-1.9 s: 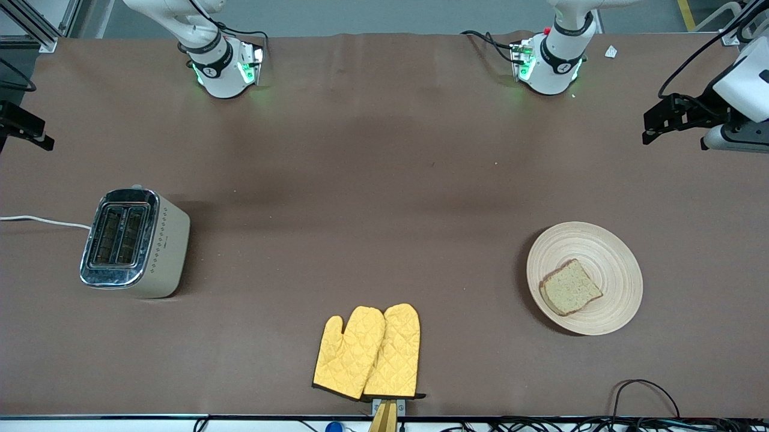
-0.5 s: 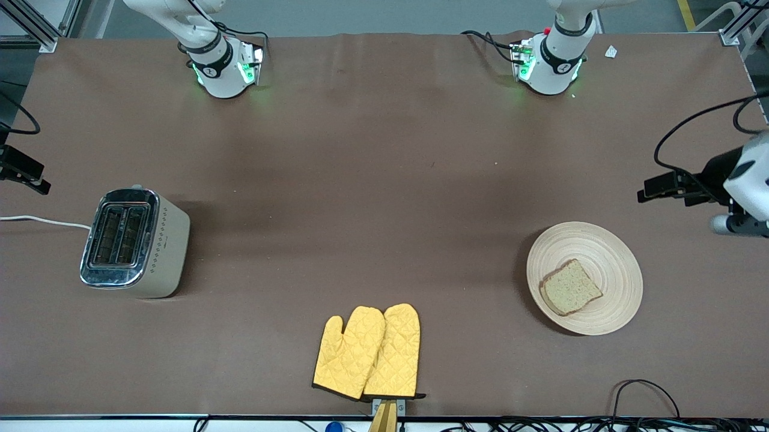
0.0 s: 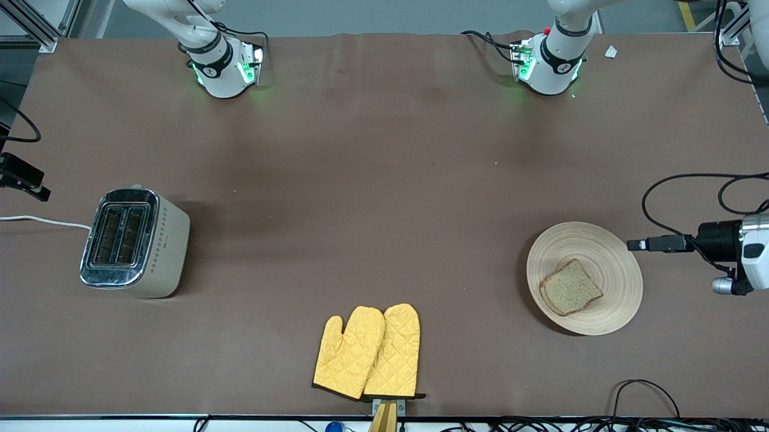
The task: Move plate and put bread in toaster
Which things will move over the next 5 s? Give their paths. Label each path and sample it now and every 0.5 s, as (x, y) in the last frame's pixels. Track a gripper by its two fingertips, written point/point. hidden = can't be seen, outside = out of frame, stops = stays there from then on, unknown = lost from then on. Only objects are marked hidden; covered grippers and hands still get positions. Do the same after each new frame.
robot's left gripper: (628, 244)/(646, 244) (648, 263)/(661, 265) (658, 269)/(671, 271) (658, 267)/(672, 272) (653, 263)/(665, 268) (644, 265)/(652, 269) (640, 267)/(644, 270) (638, 270)/(640, 272) (637, 272)/(638, 273) (634, 272)/(634, 273) (628, 269)/(628, 270)
robot's right gripper: outside/(45, 198) (9, 179)/(60, 176) (0, 144)/(55, 139) outside/(47, 158) (0, 171)/(55, 167) outside/(54, 168) (6, 176)/(61, 171) (13, 170)/(64, 170) stops

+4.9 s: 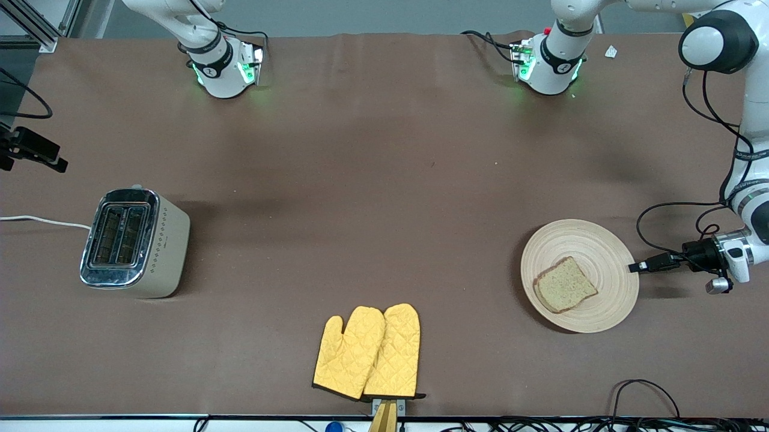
round wooden plate: (579, 275) (570, 270) (526, 265) (477, 261) (422, 257) (373, 243) (359, 243) stops
slice of bread: (565, 284) (555, 279) (509, 273) (458, 267) (403, 262) (353, 247) (341, 248) stops
robot's left gripper: (630, 270)/(630, 270) (622, 267)/(622, 268) (584, 271)/(583, 272) (544, 268)/(544, 269) (476, 269)/(476, 270) (421, 254)/(422, 255) (401, 252)/(403, 253) (411, 268)/(422, 271) (483, 306)/(505, 303) (540, 287)/(577, 286) (609, 227)/(657, 226)
robot's right gripper: (14, 166)/(64, 168) (8, 165)/(58, 168) (9, 165)/(58, 168) (12, 167)/(61, 170) (16, 168)/(64, 171) (5, 173)/(53, 177) (53, 203)/(95, 203) (158, 242)/(194, 241) (255, 247)/(288, 247) (274, 253)/(300, 254) (302, 249)/(323, 248)

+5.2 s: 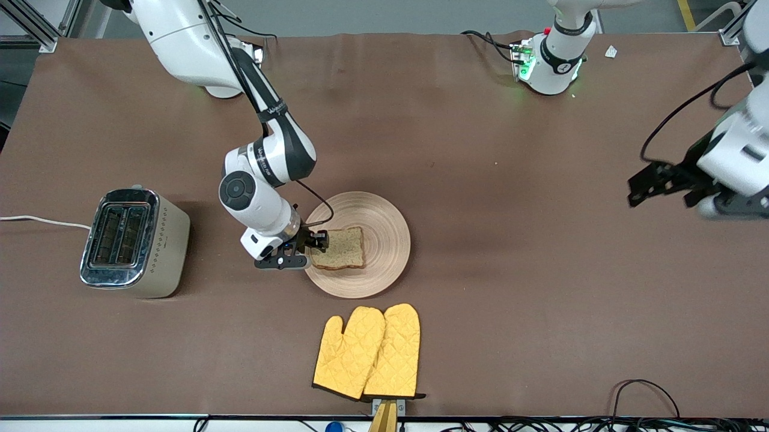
slice of bread: (336, 248) (336, 248) (335, 250) (341, 250) (322, 252) (251, 258) (142, 254) (122, 238) stops
robot's left gripper: (632, 202)/(683, 203) (645, 152)/(698, 152) (649, 146)/(702, 147) (647, 147)/(697, 147) (646, 144)/(696, 144) (647, 141)/(697, 141) (646, 141)/(696, 141) (645, 143)/(694, 143) stops
robot's right gripper: (303, 250)/(323, 249) (300, 253)/(318, 251) (303, 250)/(320, 249) (312, 247)/(321, 246) (308, 254)/(309, 254) (228, 249)/(230, 249) (104, 243)/(107, 243) (75, 221)/(78, 221) (70, 218)/(73, 218) (82, 229)/(85, 229) (107, 231)/(134, 234)

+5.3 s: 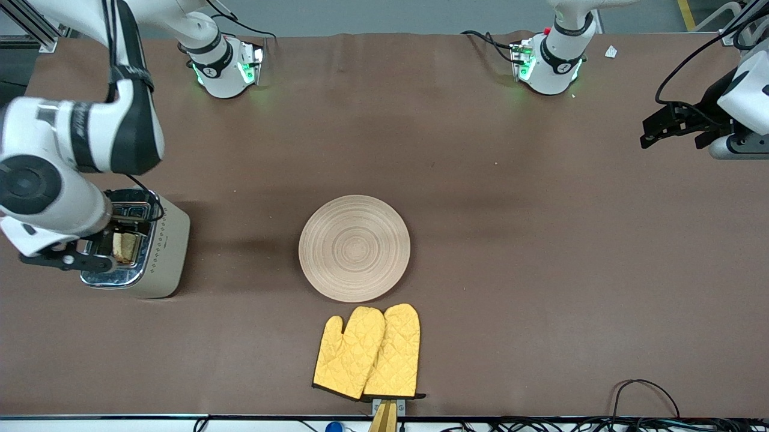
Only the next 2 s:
robot's left gripper: (644, 144)/(694, 145) (646, 146)/(696, 146) (648, 146)/(699, 146) (642, 154)/(694, 155) (650, 156)/(703, 157)
robot's right gripper: (87, 223)/(134, 230) (47, 196)/(102, 206) outside/(19, 156) outside/(45, 135) (2, 137)/(58, 136)

